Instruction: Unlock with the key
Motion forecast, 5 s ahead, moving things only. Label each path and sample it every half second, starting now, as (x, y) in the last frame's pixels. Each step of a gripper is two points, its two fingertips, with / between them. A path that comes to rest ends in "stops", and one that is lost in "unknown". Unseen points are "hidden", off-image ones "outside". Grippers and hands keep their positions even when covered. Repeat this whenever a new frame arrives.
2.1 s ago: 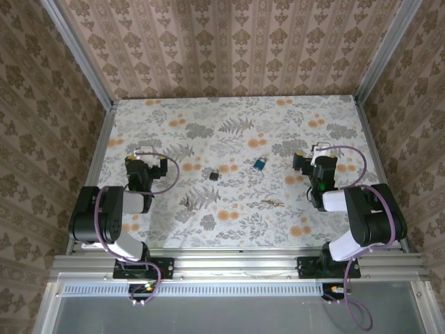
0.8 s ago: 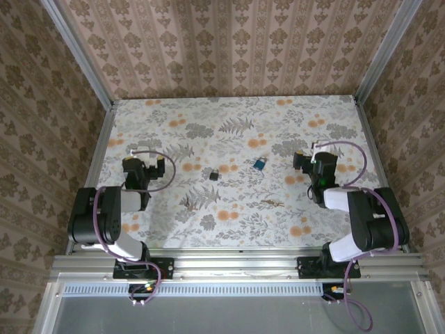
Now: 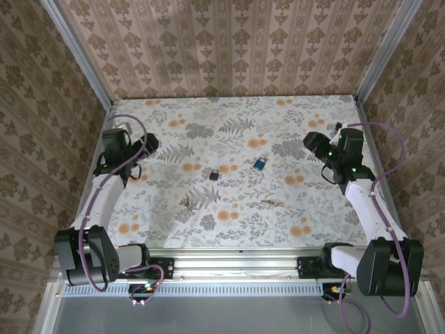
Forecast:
small silver keys on a ring: (188, 203) (188, 203) hidden (207, 205) (212, 202) (221, 198) (222, 197) (222, 195) (223, 192) (224, 189) (225, 181)
robot's left gripper: (137, 149)/(153, 140) (173, 188)/(185, 184) (180, 209)/(190, 208) (195, 207)/(196, 207) (222, 198)/(225, 198) (201, 195)/(212, 195) (174, 204)/(185, 198) (176, 205)/(186, 200) (177, 205)/(188, 200) (187, 191)/(193, 189) (211, 172)/(219, 171)
robot's right gripper: (307, 137)/(318, 145) (280, 167)/(290, 171) (270, 180)/(281, 183) (271, 180)/(282, 183) (271, 183)/(283, 187) (260, 189)/(270, 191) (226, 194)/(236, 193) (223, 196)/(229, 195) (223, 193)/(224, 192) (229, 187)/(229, 187) (232, 177)/(232, 177)

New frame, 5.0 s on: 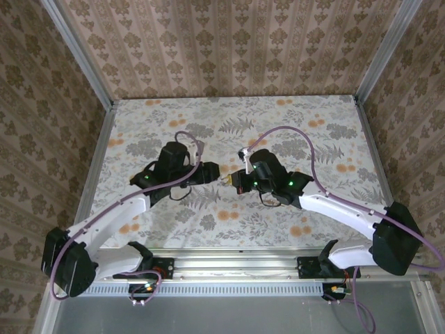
small silver keys on a ring: (225, 181) (228, 182) (229, 181) (230, 181) (232, 181) (223, 171) (237, 174) (239, 174) (241, 175) (243, 173) (250, 169)
robot's left gripper: (212, 172)/(220, 171) (223, 174)/(229, 174) (225, 175)/(230, 175) (225, 176)/(230, 176) (229, 176)/(230, 176) (221, 171)/(221, 171) (232, 174)/(232, 174) (236, 173)/(236, 173) (236, 173)/(236, 173) (232, 171)/(235, 172) (209, 167)/(217, 164)
robot's right gripper: (232, 177)/(232, 177) (234, 177)/(235, 177) (235, 178)/(236, 178) (236, 176)/(237, 176) (237, 176)/(237, 176) (254, 166)/(261, 166) (243, 166)/(247, 166) (240, 169)/(243, 170) (240, 171)/(242, 172) (240, 175)/(240, 175) (251, 168)/(251, 168)

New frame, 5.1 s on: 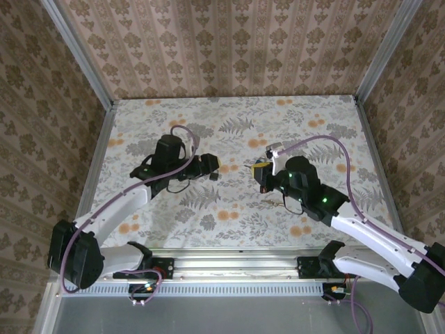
small silver keys on a ring: (251, 168) (253, 167) (251, 167) (249, 166) (247, 166) (234, 165) (230, 160) (236, 154) (239, 157) (240, 156) (240, 160)
robot's left gripper: (211, 168)/(220, 164) (232, 164)/(241, 156) (242, 162)/(246, 156) (246, 160)/(250, 156) (248, 157)/(248, 157) (232, 156)/(232, 156) (224, 147)/(225, 147) (234, 142)/(234, 142) (236, 142)/(237, 142) (236, 141)/(237, 141) (218, 141)/(223, 140)
robot's right gripper: (253, 167)/(254, 167) (255, 167)/(256, 167) (249, 170)/(249, 169) (249, 168)/(249, 167) (250, 168)/(251, 168) (256, 166)/(265, 162) (243, 157)/(250, 157) (239, 151)/(242, 153) (239, 151)/(240, 152) (240, 151)/(240, 152) (243, 158)/(243, 158)

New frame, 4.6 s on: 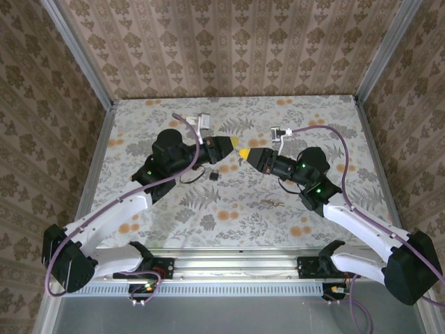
small silver keys on a ring: (240, 156) (240, 162) (241, 167) (240, 170) (240, 169) (240, 166) stops
robot's left gripper: (235, 141)/(237, 141) (219, 146)/(224, 144) (231, 160)/(236, 160) (232, 161)/(235, 161) (233, 161)/(233, 161) (232, 158)/(232, 158) (233, 154)/(233, 154) stops
robot's right gripper: (240, 152)/(240, 152) (244, 160)/(244, 160) (239, 163)/(239, 163) (240, 166)/(240, 166) (240, 165)/(241, 165) (241, 159)/(244, 159) (240, 157)/(242, 157) (239, 157)/(240, 158) stops

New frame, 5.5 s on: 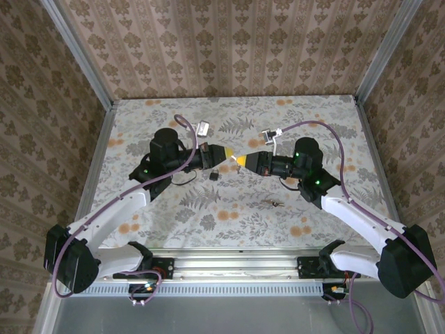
small silver keys on a ring: (237, 164) (240, 168) (247, 171) (253, 176) (257, 181) (257, 181) (257, 182) (257, 183) (256, 184) (248, 185) (237, 185)
robot's left gripper: (232, 153)/(232, 153) (216, 155)/(223, 151) (206, 174)/(221, 169) (205, 174)/(221, 174) (208, 173)/(222, 175) (209, 176)/(217, 178) (210, 177)/(216, 178) (210, 177)/(217, 178) (210, 177)/(216, 178) (208, 164)/(214, 163) (205, 165)/(210, 162)
robot's right gripper: (238, 161)/(238, 161) (241, 165)/(241, 165) (249, 169)/(250, 169) (256, 178)/(257, 178) (258, 181)/(258, 181) (258, 182)/(258, 182) (258, 182)/(258, 182) (258, 182)/(259, 182) (258, 184)/(258, 184) (251, 186)/(252, 186) (239, 183)/(239, 183)

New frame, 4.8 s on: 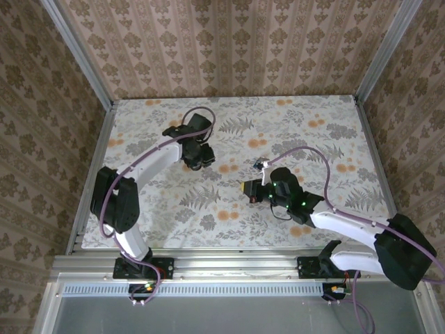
small silver keys on a ring: (241, 185) (233, 186) (227, 186) (224, 183) (221, 181) (220, 178) (219, 176) (218, 175) stops
robot's left gripper: (204, 165)/(210, 163) (206, 165)/(211, 161) (208, 168)/(213, 164) (210, 169)/(215, 165) (212, 171)/(216, 167) stops
robot's right gripper: (243, 184)/(243, 184) (233, 185)/(233, 185) (228, 185)/(229, 185) (224, 182)/(225, 182) (223, 180)/(224, 180) (222, 178)/(223, 178) (221, 175)/(222, 175) (222, 174)/(223, 174) stops

